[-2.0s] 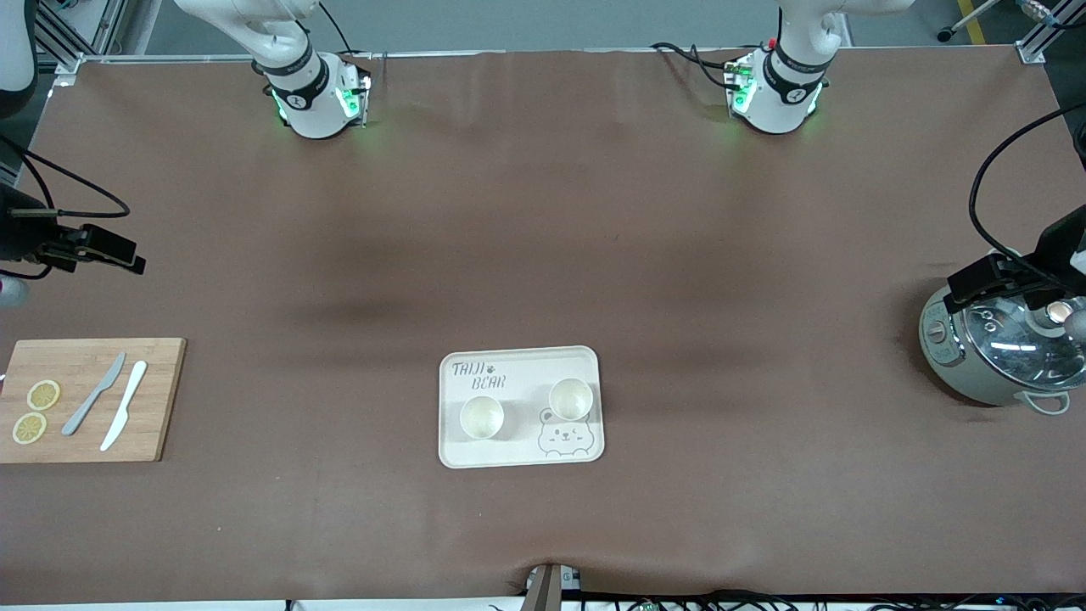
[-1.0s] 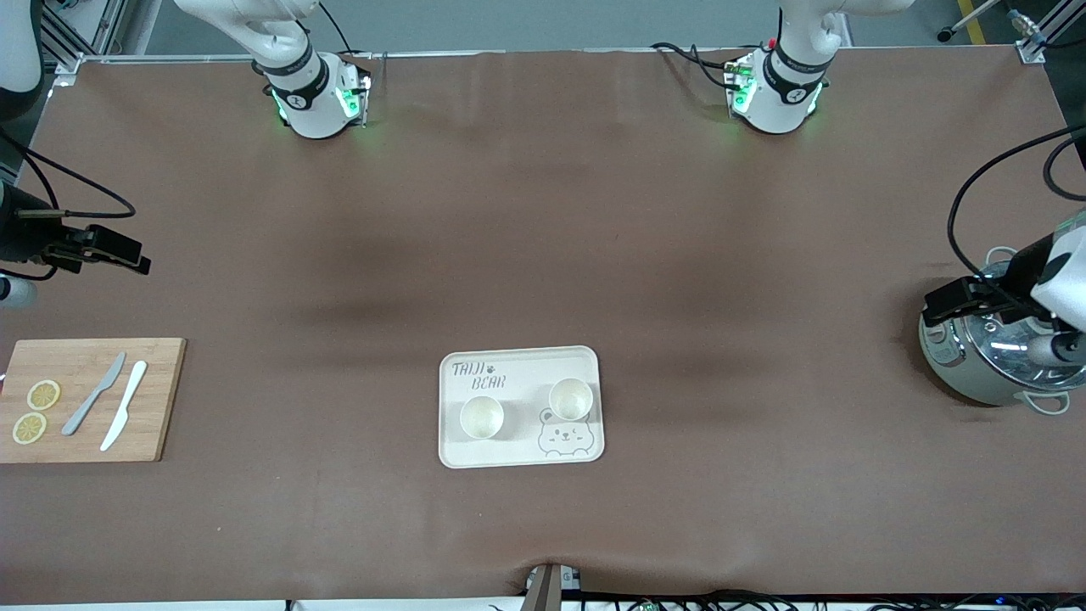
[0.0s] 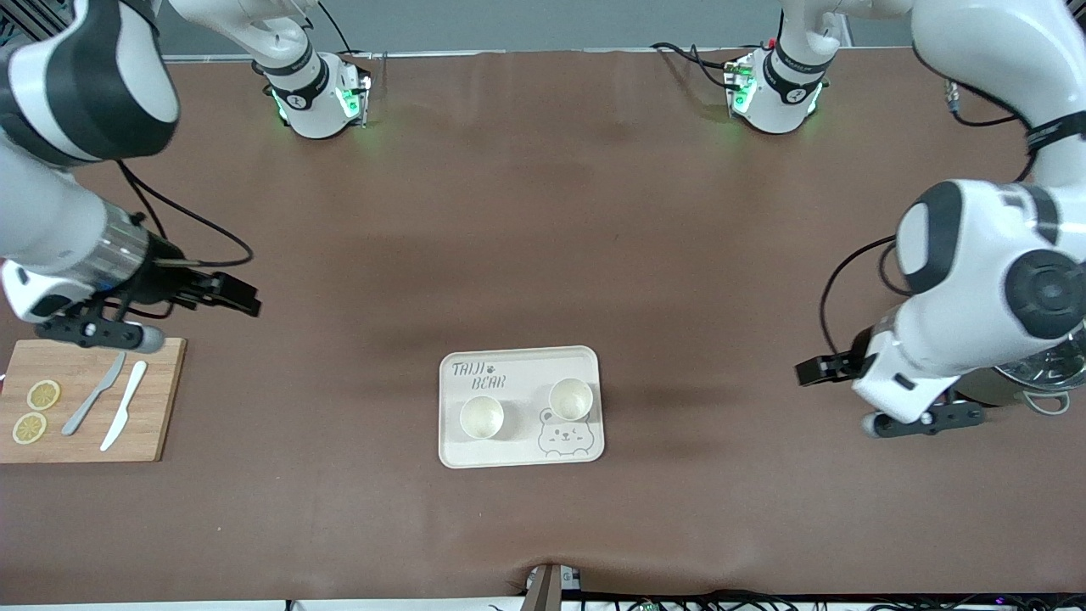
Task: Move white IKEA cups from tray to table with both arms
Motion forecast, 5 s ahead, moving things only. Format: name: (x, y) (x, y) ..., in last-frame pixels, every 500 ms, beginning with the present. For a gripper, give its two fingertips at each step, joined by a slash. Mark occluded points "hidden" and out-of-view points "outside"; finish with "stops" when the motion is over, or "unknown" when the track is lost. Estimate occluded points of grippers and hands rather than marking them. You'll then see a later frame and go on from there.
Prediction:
white cup: (570, 399) (570, 399) (570, 399) (570, 399) (570, 399) (570, 399) (570, 399) (570, 401) (587, 406) (628, 412) (668, 417)
robot's left gripper: (806, 379)/(865, 371) (715, 407)/(767, 389) (653, 410)/(701, 389) (604, 404)/(649, 384) (582, 401)/(626, 382) (563, 397)/(605, 380) (567, 398)/(604, 382) (582, 395)/(589, 392) (591, 401)/(592, 401) (632, 411)/(633, 411) (682, 412)/(683, 411)
robot's right gripper: (198, 303)/(255, 309) (311, 337)/(363, 349) (387, 370)/(434, 384) (420, 391)/(465, 405) (431, 402)/(474, 415) (439, 399)/(481, 410) (442, 401)/(485, 412) (444, 405)/(487, 415) (454, 409)/(483, 416) (468, 413)/(471, 414) (468, 414)/(470, 414)

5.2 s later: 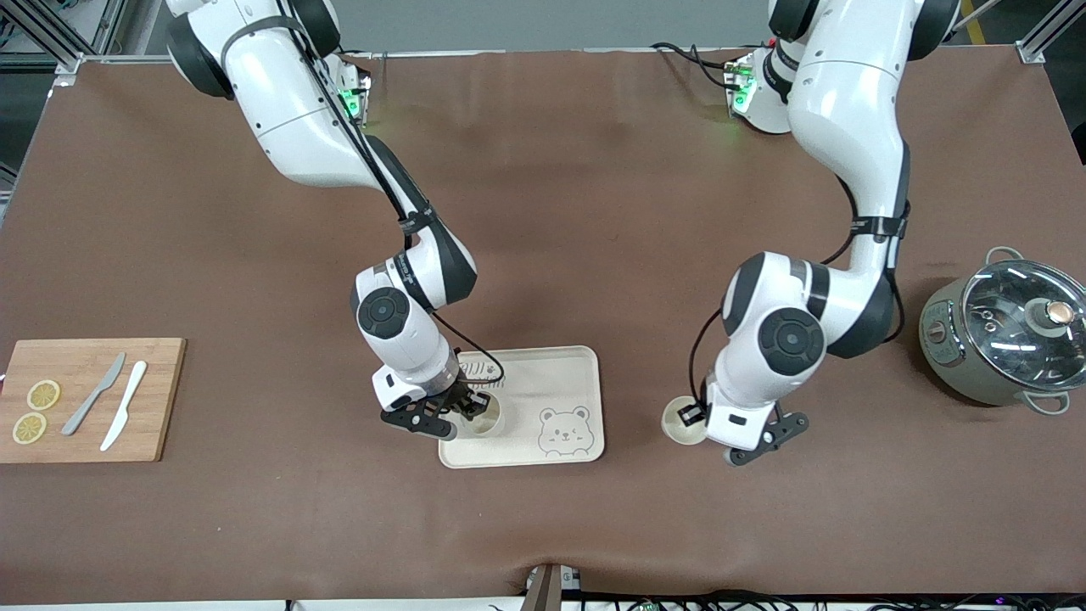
white cup: (480, 412) (425, 404) (370, 395) (284, 398) (242, 404) (258, 416) (272, 423) (276, 426) stops
white cup: (685, 419) (731, 426) (777, 433) (788, 438) stops
robot's left gripper: (704, 413)/(705, 412) (752, 421)/(753, 420) (795, 426)/(796, 425) (810, 433)/(811, 432) (806, 432)/(809, 430) (804, 442)/(835, 424) (802, 452)/(843, 427) (830, 459)/(876, 437) (849, 420)/(904, 404) (888, 386)/(950, 375) (918, 340)/(985, 330)
robot's right gripper: (469, 415)/(471, 415) (447, 403)/(449, 404) (353, 395)/(355, 395) (261, 400)/(263, 400) (224, 413)/(225, 413) (247, 424)/(248, 423) (258, 432)/(259, 431) (267, 435)/(268, 434) (264, 436)/(274, 434) (239, 443)/(282, 433) (211, 428)/(261, 415)

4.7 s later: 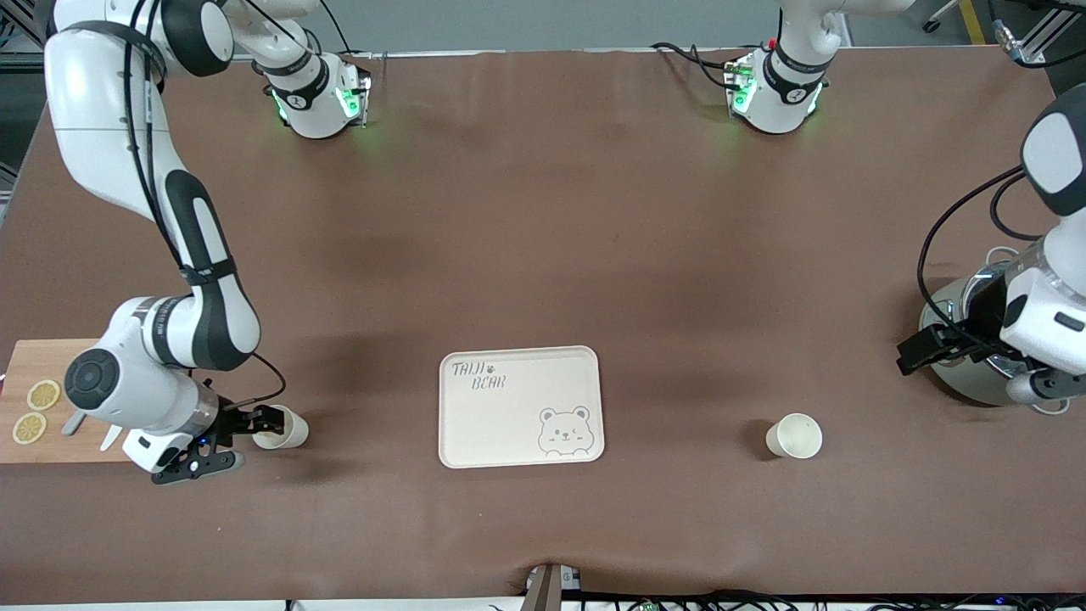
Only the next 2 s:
robot's left gripper: (904, 369)/(968, 357) (937, 308)/(1009, 303) (964, 258)/(1037, 255) (969, 236)/(1042, 233) (974, 236)/(1048, 232)
robot's right gripper: (232, 441)/(279, 430) (185, 406)/(238, 393) (113, 337)/(176, 328) (52, 308)/(121, 302) (46, 307)/(115, 303)

